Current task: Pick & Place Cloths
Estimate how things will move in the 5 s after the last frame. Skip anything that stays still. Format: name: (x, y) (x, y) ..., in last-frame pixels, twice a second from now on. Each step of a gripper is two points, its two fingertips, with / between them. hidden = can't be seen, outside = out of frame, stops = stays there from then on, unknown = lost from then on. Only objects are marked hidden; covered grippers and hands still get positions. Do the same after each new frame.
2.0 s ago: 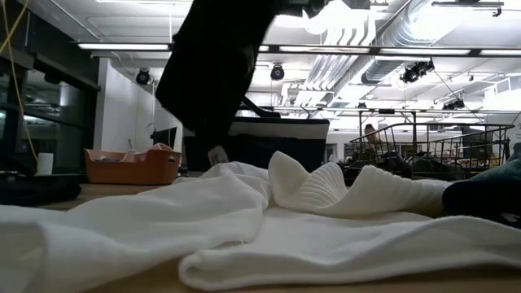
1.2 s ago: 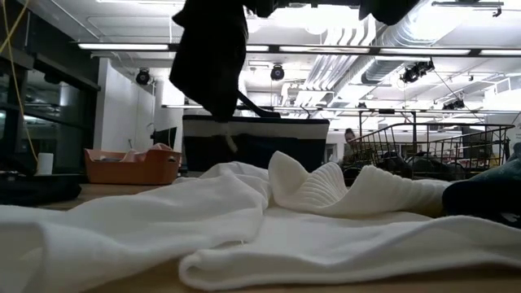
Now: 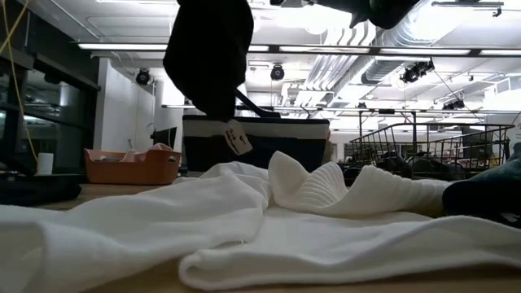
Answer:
black garment with tag: (210, 55) (216, 63) (254, 65) (318, 55) (374, 60) (402, 86) (412, 119) (420, 146) (422, 150) stops
robot's left gripper: outside outside outside outside outside outside (175, 19)/outside (173, 19)/outside (171, 20)/outside (164, 26)/(165, 2) (147, 49)/(146, 24)
robot's right gripper: outside outside outside outside (376, 10)/(376, 10) (403, 72)/(403, 72) (435, 104)/(435, 104) (418, 136)/(418, 136) (417, 145)/(421, 142) (409, 129)/(423, 123) (406, 96)/(423, 95)

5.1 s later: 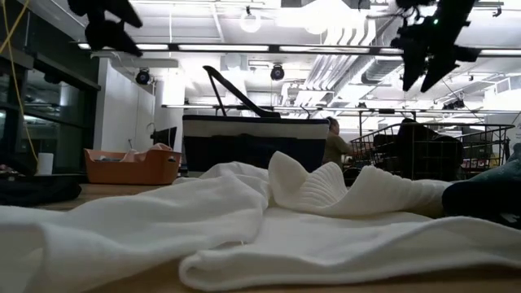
black cloth: (34, 191) (34, 191) (34, 191) (36, 191) (47, 190) (110, 142) (188, 96) (230, 81) (238, 64) (239, 44) (264, 40)
robot's left gripper: (142, 55)/(141, 28) (83, 96)/(63, 63) outside outside outside (113, 87)/(112, 87) (201, 30)/(200, 31) (237, 21)/(237, 21) (255, 8)/(256, 8) outside outside
robot's right gripper: (405, 90)/(421, 90) (397, 70)/(408, 74) (394, 60)/(401, 65) (392, 56)/(399, 62) (392, 57)/(398, 63) (359, 50)/(366, 57) (316, 28)/(315, 35) (287, 12)/(286, 17) (260, 16)/(265, 21) (234, 8)/(248, 11) outside/(247, 0)

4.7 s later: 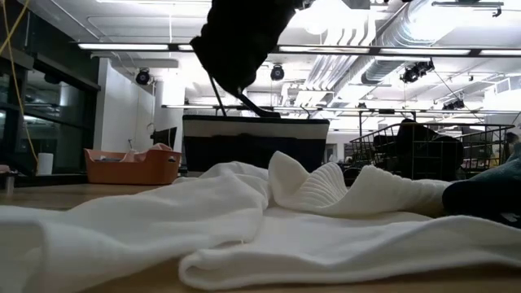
black garment with tag: (423, 150) (423, 150) (423, 150) (423, 150) (423, 151) (424, 155) (425, 158) stops
black cloth: (240, 37) (279, 43) (319, 49) (358, 55) (405, 87) (425, 122) (426, 129) (426, 137) (432, 135) (435, 138) (435, 139)
robot's left gripper: outside outside outside outside outside (172, 34)/(176, 25) (156, 53)/(157, 36) (154, 56)/(154, 38) stops
robot's right gripper: outside/(249, 4) outside/(246, 0) (276, 15)/(277, 15) (350, 41)/(351, 41) (396, 80)/(398, 79) (416, 119)/(418, 118) (420, 144)/(422, 144) (419, 147)/(422, 145) (413, 121)/(428, 112) (414, 104)/(431, 98) (400, 89)/(409, 93)

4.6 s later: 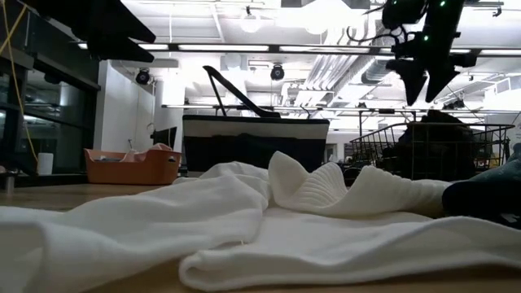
white ribbed sock: (352, 190) (352, 190) (352, 190) (352, 191) (353, 191) (354, 187) (359, 171) (366, 146) (354, 177) stops
white cloth: (232, 230) (232, 230) (232, 230) (232, 230) (232, 230) (241, 221) (257, 195) (265, 167) (254, 185) stops
robot's right gripper: (411, 104)/(427, 101) (396, 83)/(401, 89) (369, 87)/(359, 96) (327, 151)/(318, 150) (320, 186)/(312, 183) (325, 186)/(325, 185) (327, 96)/(327, 96) (323, 71)/(323, 71) (291, 143)/(291, 144) (325, 120)/(317, 132) (346, 128)/(328, 132)

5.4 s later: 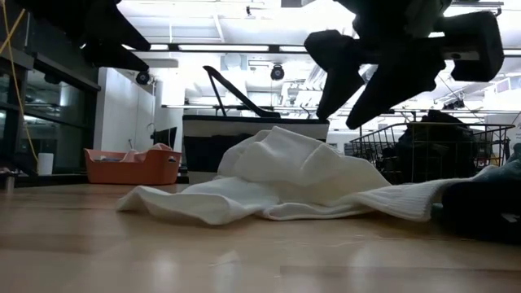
white ribbed sock: (352, 178) (353, 179) (350, 171) (317, 88) (280, 54) (267, 56) (245, 58) (227, 51) (214, 39) (212, 46) (188, 45)
robot's left gripper: (149, 66)/(149, 47) (148, 67)/(149, 47) (148, 67)/(149, 48) (148, 67)/(149, 47) (156, 55)/(159, 34) (192, 19)/(193, 5) outside outside (208, 12)/(209, 1) (205, 17)/(205, 17) (185, 31)/(185, 31)
robot's right gripper: (349, 122)/(323, 116) (341, 168)/(314, 153) (307, 151)/(305, 150) (287, 29)/(287, 29) outside outside outside outside outside outside outside/(253, 5)

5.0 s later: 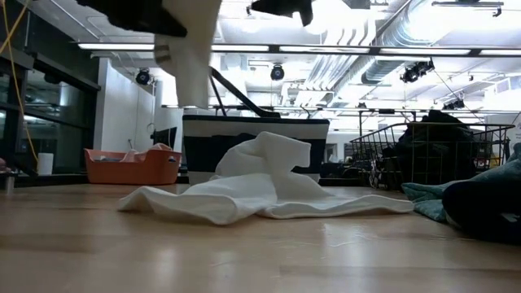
white ribbed sock: (188, 45) (150, 59) (138, 102) (132, 135) (131, 152) (132, 153) (133, 154) (135, 154) (135, 154) (130, 156) (129, 156)
robot's left gripper: (185, 31)/(185, 31) (147, 43)/(147, 43) (140, 88)/(140, 88) (131, 133)/(131, 133) (130, 160)/(130, 161) (130, 145)/(139, 154) (122, 150)/(135, 157) (135, 136)/(149, 137) (152, 141)/(153, 141) (138, 162)/(138, 162) (145, 147)/(149, 147)
robot's right gripper: outside/(253, 5) outside/(265, 16) (256, 3)/(268, 24) (256, 5)/(268, 25) (256, 5)/(268, 26) (257, 8)/(269, 28) (257, 7)/(269, 28) (257, 8)/(269, 29) (258, 12)/(270, 32) (260, 16)/(272, 36) (260, 16)/(272, 36)

